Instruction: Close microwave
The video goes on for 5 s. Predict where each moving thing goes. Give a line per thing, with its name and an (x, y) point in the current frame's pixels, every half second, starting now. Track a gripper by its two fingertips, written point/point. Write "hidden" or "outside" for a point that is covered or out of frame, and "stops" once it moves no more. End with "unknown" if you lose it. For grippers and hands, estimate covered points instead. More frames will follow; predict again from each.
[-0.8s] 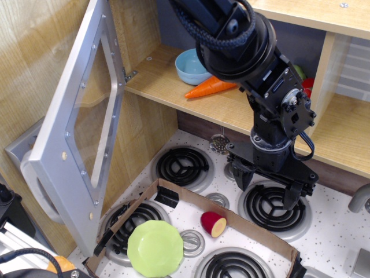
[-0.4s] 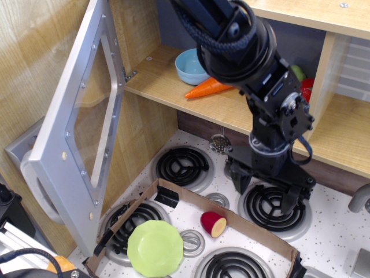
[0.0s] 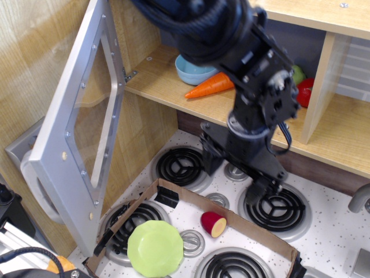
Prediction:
gray microwave door: (83, 126) (83, 126) (83, 126) (83, 126) (83, 126) (83, 126) (103, 128) (131, 124) (161, 113) (190, 94) (206, 81)
black robot gripper: (210, 174)/(252, 204) (151, 123)/(185, 160) (94, 69)/(118, 112) (58, 54)/(75, 101) (29, 46)/(41, 92) (17, 60)/(28, 106) (36, 81)/(53, 125) (69, 96)/(91, 137) (123, 98)/(145, 136) (165, 88)/(188, 123) (188, 76)/(210, 111)

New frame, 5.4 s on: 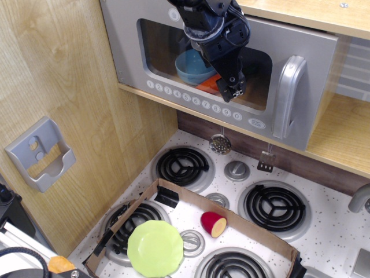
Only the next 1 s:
black robot gripper: (206, 67)/(228, 101) (205, 90)/(230, 123) (194, 110)/(223, 142)

